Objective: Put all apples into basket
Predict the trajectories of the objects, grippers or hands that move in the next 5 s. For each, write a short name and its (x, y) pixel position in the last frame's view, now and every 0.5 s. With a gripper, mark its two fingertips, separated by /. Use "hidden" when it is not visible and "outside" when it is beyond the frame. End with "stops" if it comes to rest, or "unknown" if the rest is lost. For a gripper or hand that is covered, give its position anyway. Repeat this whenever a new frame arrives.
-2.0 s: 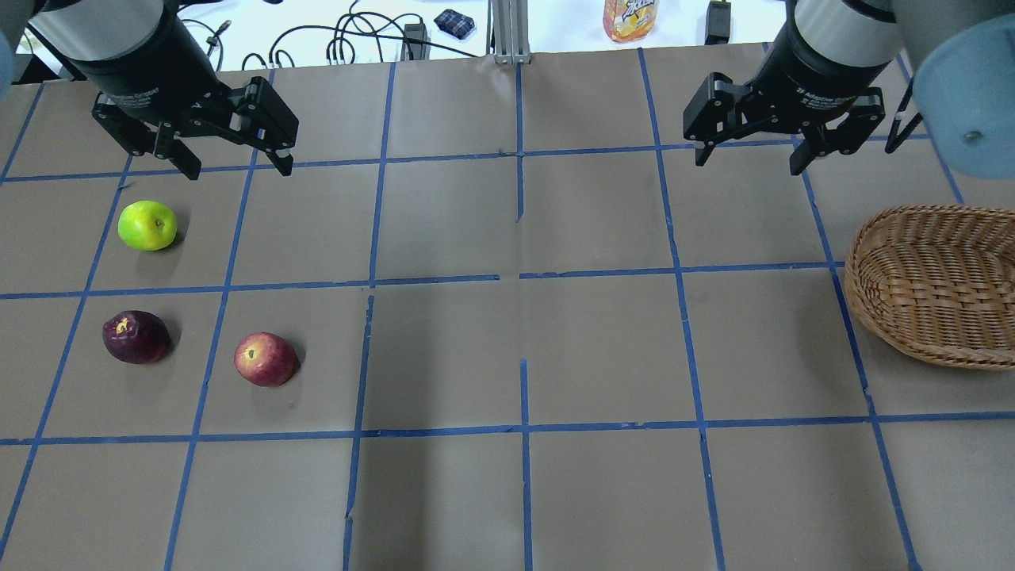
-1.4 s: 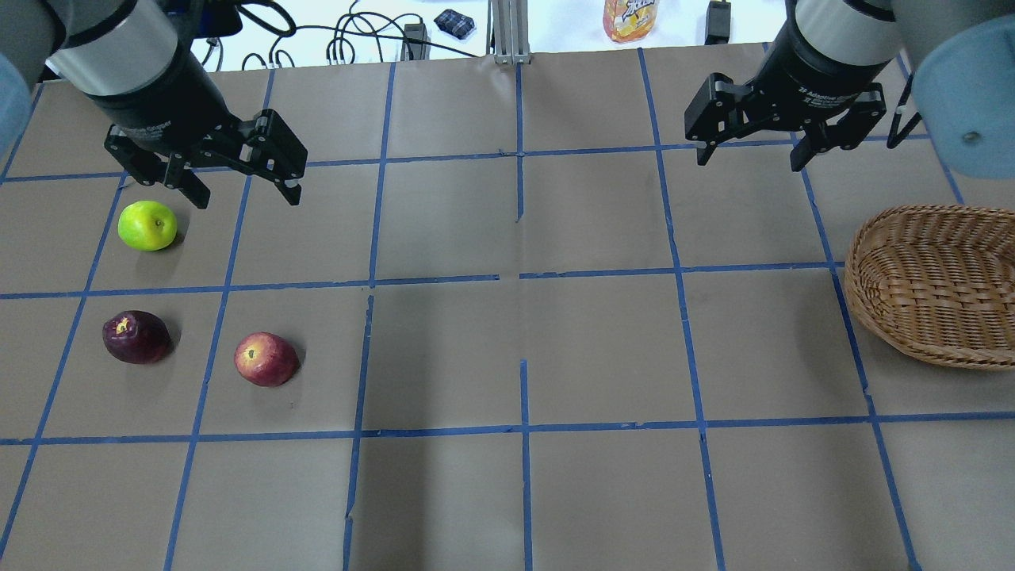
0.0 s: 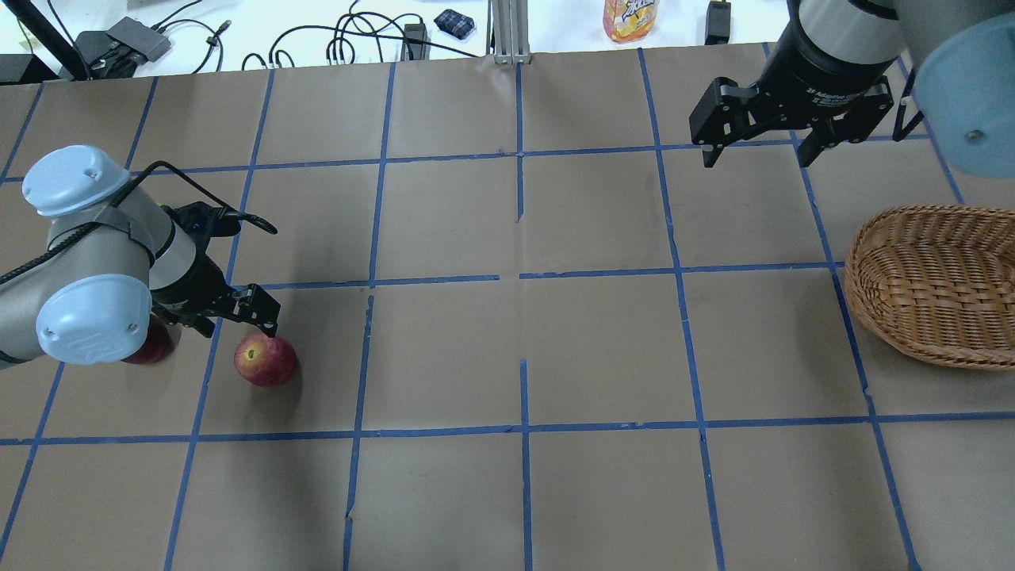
red apple: (265, 358) (264, 359) (261, 362) (260, 362) (265, 361) (284, 324) (411, 272) (500, 260) (508, 262) stops
robot's left gripper: (216, 333)/(274, 332) (223, 351)/(278, 348) (227, 354)/(282, 351) (225, 349)/(280, 346) (241, 367)/(293, 363) (266, 330)/(311, 329) (397, 273)/(443, 269) (478, 263)/(524, 259) (490, 268)/(540, 261) (417, 225)/(475, 216) (216, 228)/(281, 231)
robot's right gripper: (709, 160)/(796, 160) (708, 160)/(796, 160) (708, 161)/(796, 161) (708, 161)/(795, 162) (708, 161)/(795, 161) (708, 161)/(795, 162) (708, 162)/(795, 163) (709, 165)/(796, 165) (706, 181)/(791, 181) (675, 201)/(754, 202) (552, 225)/(619, 223)

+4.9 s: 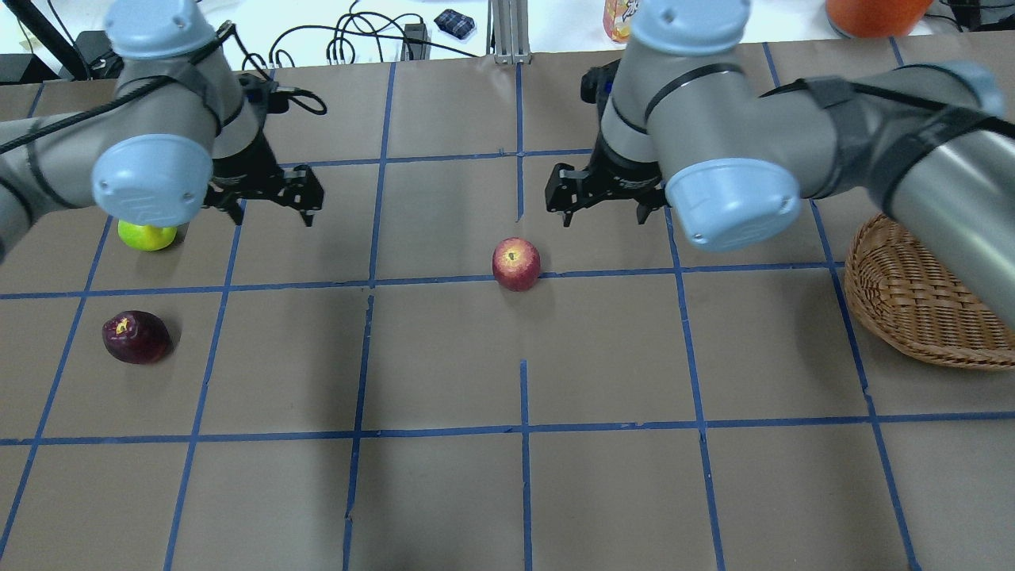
red apple: (515, 263) (515, 263) (517, 264) (518, 265) (612, 251) (759, 228) (871, 221) (925, 240) (979, 259) (1002, 266) (1002, 266)
dark purple apple: (136, 336) (136, 336) (136, 336) (136, 336) (156, 320) (186, 294) (247, 274) (356, 266) (466, 257) (513, 253) (514, 253)
robot's left gripper: (250, 222)/(314, 222) (116, 280)/(179, 286) (77, 317)/(133, 318) (103, 335)/(155, 334) (115, 336)/(165, 335) (126, 314)/(168, 316) (269, 247)/(315, 245) (423, 229)/(466, 220) (481, 242)/(524, 232) (476, 236)/(530, 225) (352, 185)/(410, 172)
robot's right gripper: (572, 220)/(640, 218) (506, 253)/(565, 248) (490, 262)/(545, 256) (491, 271)/(545, 264) (509, 247)/(555, 242) (682, 200)/(736, 197) (891, 238)/(947, 228) (990, 273)/outside (992, 271)/outside (996, 258)/outside (884, 226)/(942, 215)

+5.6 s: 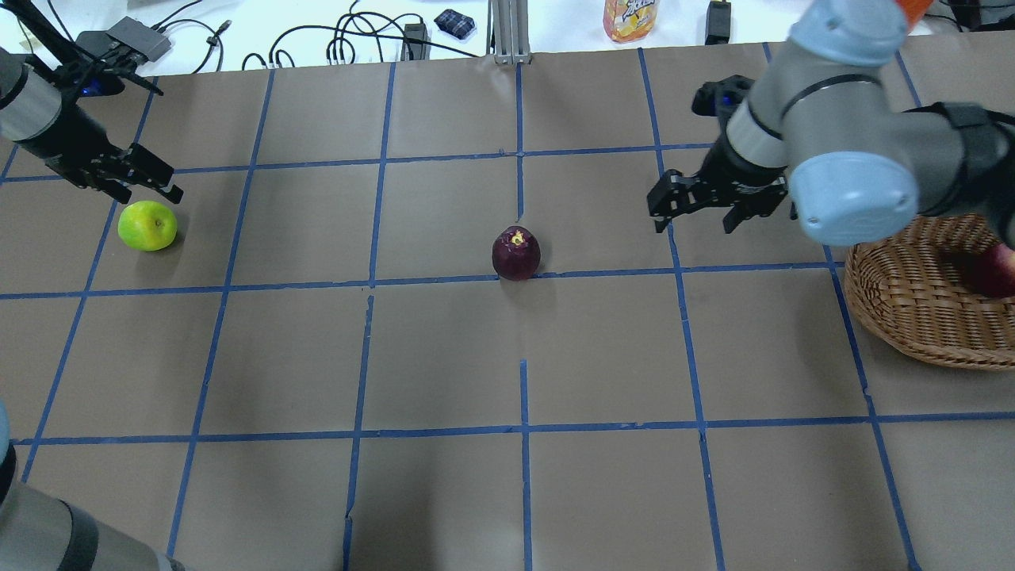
dark purple apple: (515, 252) (515, 252) (515, 252) (516, 251) (519, 247) (560, 214) (736, 178) (901, 226) (955, 259) (960, 267) (958, 271)
green apple: (147, 225) (147, 225) (147, 225) (148, 224) (153, 216) (190, 203) (317, 212) (465, 227) (508, 246) (516, 251) (519, 254)
robot's left gripper: (130, 199)/(178, 198) (91, 220)/(134, 222) (110, 231)/(149, 231) (128, 236)/(164, 233) (138, 232)/(166, 229) (181, 219)/(212, 209) (302, 227)/(342, 212) (448, 241)/(491, 224) (491, 261)/(533, 246) (491, 251)/(539, 236) (439, 204)/(496, 188)
robot's right gripper: (662, 227)/(725, 228) (538, 224)/(600, 229) (488, 234)/(546, 239) (484, 248)/(539, 252) (493, 250)/(542, 252) (538, 211)/(585, 214) (702, 174)/(757, 174) (865, 223)/(921, 223) (937, 256)/(990, 253) (933, 259)/(994, 254) (915, 253)/(979, 247)

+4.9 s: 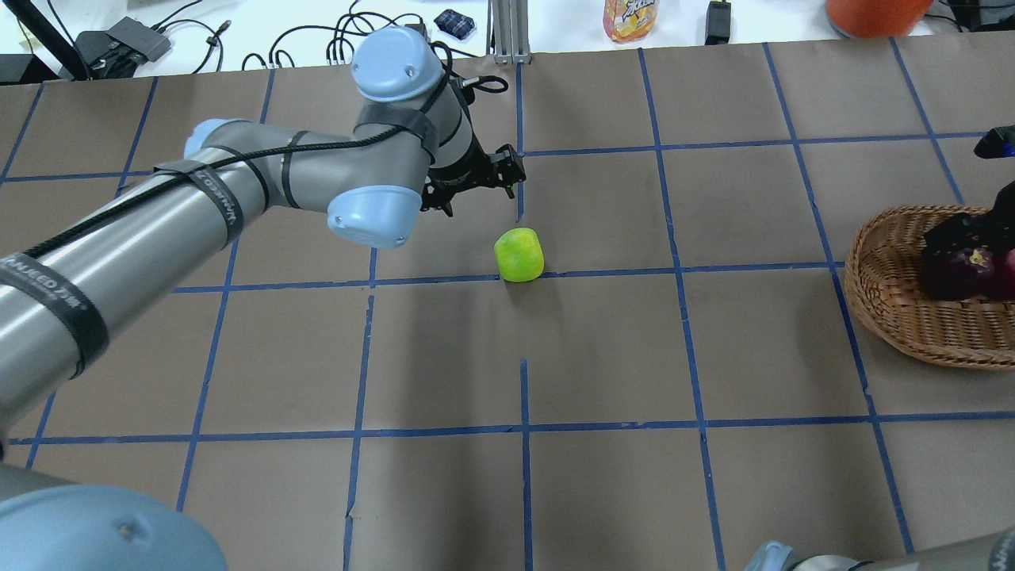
green apple: (519, 254) (519, 254) (519, 254) (520, 255) (521, 256) (522, 257) (562, 227) (722, 203) (841, 226) (929, 267) (918, 272)
robot's left gripper: (451, 210)/(507, 193) (363, 195)/(427, 186) (238, 205)/(318, 206) (207, 187)/(289, 184) (215, 169)/(297, 168) (216, 172)/(298, 170) (217, 174)/(298, 173) stops
robot's right gripper: (926, 256)/(990, 250) (792, 229)/(858, 222) (590, 217)/(652, 219) (502, 231)/(560, 234) (496, 249)/(552, 251) (497, 260)/(549, 259) (527, 235)/(571, 235) (683, 194)/(731, 195) (860, 233)/(913, 232) (894, 267)/(946, 264) (895, 260)/(956, 256)

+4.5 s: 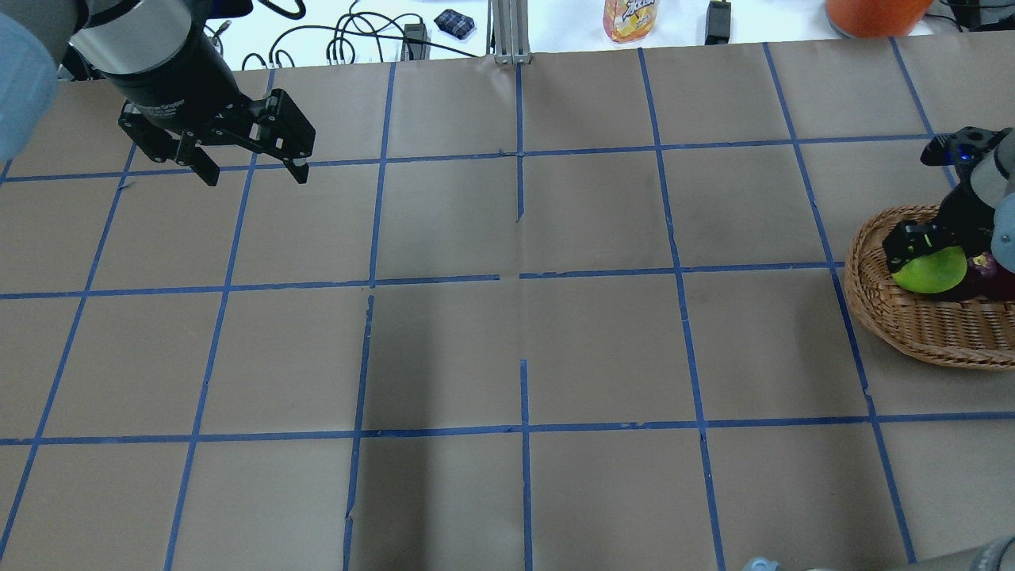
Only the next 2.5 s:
robot's right gripper: (894, 267)/(946, 264) (894, 260)/(955, 256) (901, 206)/(973, 201) (814, 149)/(901, 155) (696, 157)/(784, 166) (690, 158)/(779, 166)

